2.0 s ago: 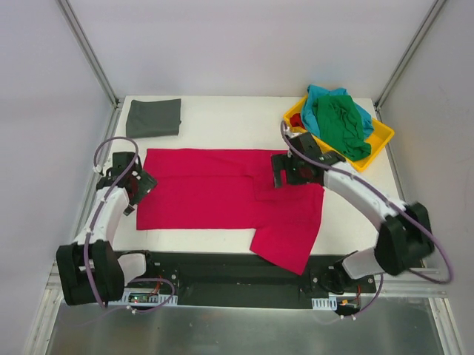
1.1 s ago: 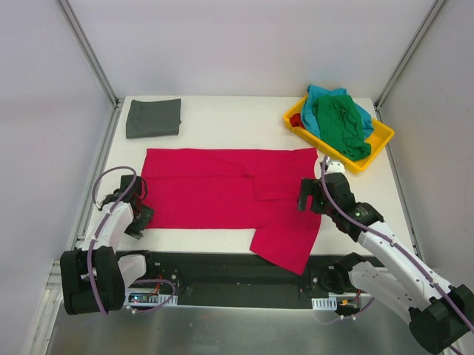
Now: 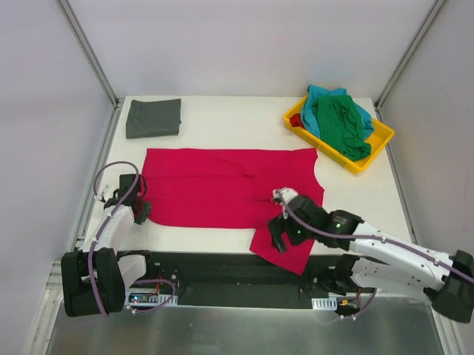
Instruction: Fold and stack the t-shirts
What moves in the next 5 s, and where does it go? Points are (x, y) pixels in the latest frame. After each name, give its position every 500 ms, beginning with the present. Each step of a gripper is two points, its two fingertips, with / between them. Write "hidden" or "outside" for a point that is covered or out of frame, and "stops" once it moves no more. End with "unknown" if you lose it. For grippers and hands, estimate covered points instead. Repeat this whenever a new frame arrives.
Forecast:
crimson t-shirt: (241, 197) (241, 197) (241, 197) (241, 197) (241, 195) (241, 195) (241, 195) (241, 195) (241, 194) (240, 192) (238, 185)
robot's left gripper: (144, 215)/(145, 215) (145, 215)/(145, 215) (145, 215)/(145, 215) (145, 216)/(145, 215) (146, 207)/(147, 206) (147, 204)/(147, 204) (146, 205)/(146, 204) (146, 205)/(146, 205) (145, 206)/(145, 205) (145, 206)/(145, 205) (146, 193)/(146, 192)
robot's right gripper: (273, 243)/(293, 230) (268, 264)/(280, 252) (279, 266)/(288, 259) (288, 260)/(288, 260) (295, 223)/(295, 223) (289, 243)/(291, 241) (286, 251)/(306, 242) (293, 261)/(307, 262) (306, 259)/(306, 259) (300, 246)/(300, 246) (299, 198)/(299, 198)

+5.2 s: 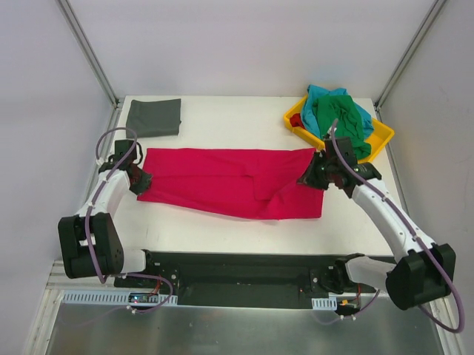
crimson t-shirt: (237, 182) (233, 178) (231, 176) (231, 176) (228, 173) (222, 169) (218, 172) (213, 172) (208, 169) (220, 176) (231, 182)
robot's left gripper: (147, 188)/(147, 187) (145, 183)/(146, 182) (132, 189)/(148, 172) (148, 179)/(165, 161) (160, 190)/(177, 173) (154, 191)/(171, 174) (141, 200)/(160, 182) (152, 182)/(169, 165) (162, 200)/(180, 185) (222, 225)/(244, 215) (225, 205)/(247, 197)
robot's right gripper: (299, 181)/(299, 181) (301, 154)/(301, 154) (296, 147)/(310, 152) (266, 174)/(288, 176) (248, 169)/(269, 172) (244, 155)/(265, 157) (266, 179)/(289, 182) (259, 164)/(280, 167) (240, 136)/(259, 141) (246, 117)/(264, 121) (244, 118)/(264, 117)

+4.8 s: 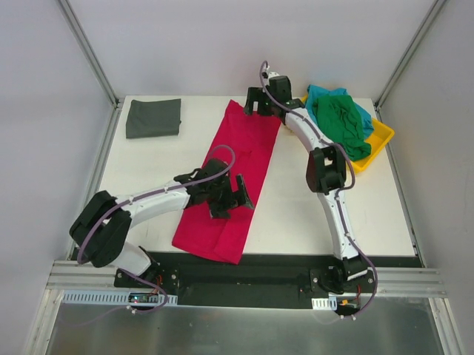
crimson t-shirt: (231, 182) (231, 182) (234, 179) (243, 171) (243, 171) (243, 171) (243, 172) (243, 177) (245, 167) (247, 158) (247, 153)
robot's left gripper: (232, 216)/(254, 207) (176, 215)/(195, 200) (173, 229)/(193, 214) (189, 234)/(207, 223) (202, 235)/(212, 230) (210, 234)/(210, 233) (210, 233)/(210, 233) (207, 244)/(208, 243) (211, 227)/(212, 227) (216, 176)/(217, 175) (216, 150)/(217, 150)
robot's right gripper: (244, 111)/(263, 111) (222, 191)/(242, 184) (224, 200)/(245, 196) (240, 193)/(261, 186) (264, 230)/(286, 224) (261, 238)/(282, 233) (268, 238)/(273, 238) (271, 252)/(271, 252) (273, 237)/(273, 237) (278, 186)/(278, 186) (278, 162)/(278, 162)

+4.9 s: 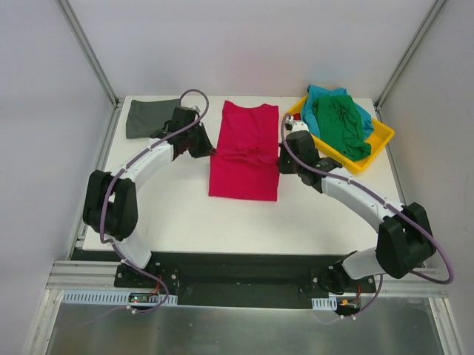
crimson t-shirt: (247, 153) (247, 152) (247, 152) (247, 152) (247, 152) (247, 152) (247, 152) (246, 153) (245, 173) (242, 199) (239, 205)
robot's left gripper: (216, 152)/(216, 152) (219, 148)/(219, 148) (216, 152)/(227, 147) (195, 168)/(215, 160) (198, 197)/(213, 190) (213, 189)/(214, 189) (215, 189)/(215, 189) (215, 189)/(215, 189) (205, 201)/(206, 201) (189, 205)/(189, 205) (190, 192)/(191, 192)
robot's right gripper: (278, 163)/(278, 163) (278, 158)/(278, 158) (273, 160)/(283, 161) (255, 174)/(276, 170) (264, 213)/(286, 208) (268, 208)/(290, 208) (267, 197)/(284, 202) (272, 196)/(274, 197) (267, 216)/(267, 216) (264, 243)/(264, 243) (274, 219)/(274, 219)

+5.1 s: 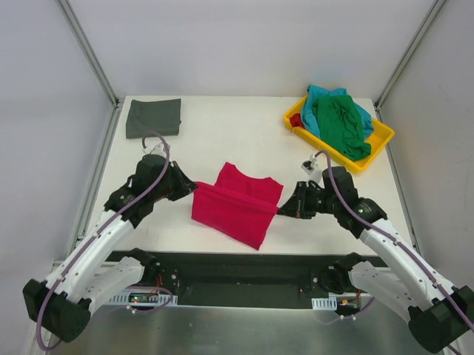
crimson t-shirt: (238, 206) (239, 199) (237, 195) (237, 195) (237, 195) (243, 201) (251, 208) (251, 209) (262, 208) (247, 199) (210, 156)
robot's left gripper: (195, 185)/(195, 185) (208, 164)/(209, 164) (209, 163)/(214, 162) (202, 163)/(224, 156) (225, 164)/(242, 158) (221, 175)/(239, 168) (212, 170)/(232, 166) (207, 206)/(225, 202) (232, 203)/(235, 203) (222, 187)/(223, 187) (194, 125)/(195, 126)
robot's right gripper: (278, 212)/(278, 212) (286, 192)/(286, 192) (285, 185)/(288, 186) (263, 179)/(281, 180) (248, 185)/(266, 186) (253, 183)/(271, 184) (274, 177)/(295, 176) (298, 201)/(318, 206) (298, 201)/(318, 206) (299, 201)/(320, 204) (300, 207)/(322, 207)

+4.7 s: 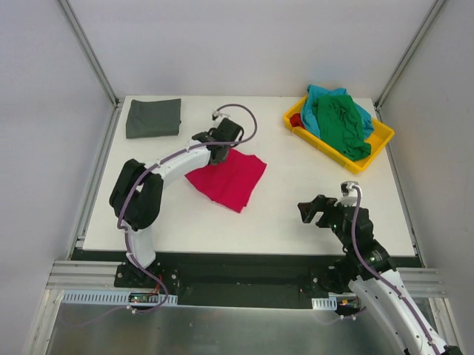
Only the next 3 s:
crimson t-shirt: (227, 177) (196, 138) (174, 111) (167, 100) (158, 95) (148, 106) (146, 109)
robot's left gripper: (209, 155)/(210, 155) (178, 107)/(179, 107) (162, 93)/(163, 93) (155, 72)/(156, 73) (148, 73)/(149, 73) (133, 91)/(134, 91) (120, 90)/(144, 90)
robot's right gripper: (299, 204)/(321, 205) (302, 206)/(324, 207) (304, 209)/(327, 211) (306, 207)/(330, 210) (307, 207)/(330, 210) stops

